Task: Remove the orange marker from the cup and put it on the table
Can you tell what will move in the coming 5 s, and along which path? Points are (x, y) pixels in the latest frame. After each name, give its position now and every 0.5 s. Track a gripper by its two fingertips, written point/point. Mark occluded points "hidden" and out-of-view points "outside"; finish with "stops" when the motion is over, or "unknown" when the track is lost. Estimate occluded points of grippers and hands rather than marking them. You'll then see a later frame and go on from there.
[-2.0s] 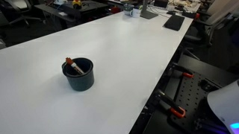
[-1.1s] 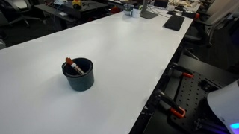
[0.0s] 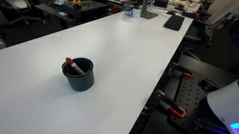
gripper: outside outside outside outside outside outside outside outside outside outside/(82, 10) (82, 6)/(71, 17)

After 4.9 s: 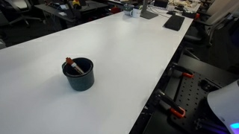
gripper: (82, 6)/(72, 16) (79, 6)/(69, 17) (79, 6)/(68, 16) (80, 5)/(69, 15) outside outside outside outside (82, 2)/(84, 10) (68, 6)/(81, 11) outside/(86, 1)

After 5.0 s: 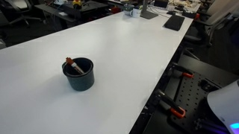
gripper: outside/(86, 1) outside outside outside (122, 4)/(117, 10) (102, 24)/(90, 32) (102, 26)/(90, 34) (88, 47)/(70, 56) (83, 52)/(64, 61) (85, 58)/(67, 68) (84, 58)/(66, 69)

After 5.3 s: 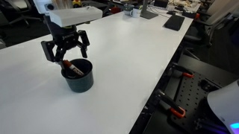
orange marker: (75, 69) (75, 69) (75, 69) (75, 71) (76, 70) (77, 69) (78, 68) (73, 47) (81, 22) (105, 37) (108, 52)
gripper: (84, 58)/(66, 68) (84, 57)/(66, 68) (81, 57)/(62, 68) (79, 61)/(67, 69) (79, 62)/(70, 69) (77, 64)/(73, 67) (77, 63)/(73, 66) (69, 41)/(64, 44) (81, 10)/(76, 11) (106, 35)/(102, 36) (108, 49)/(103, 49)

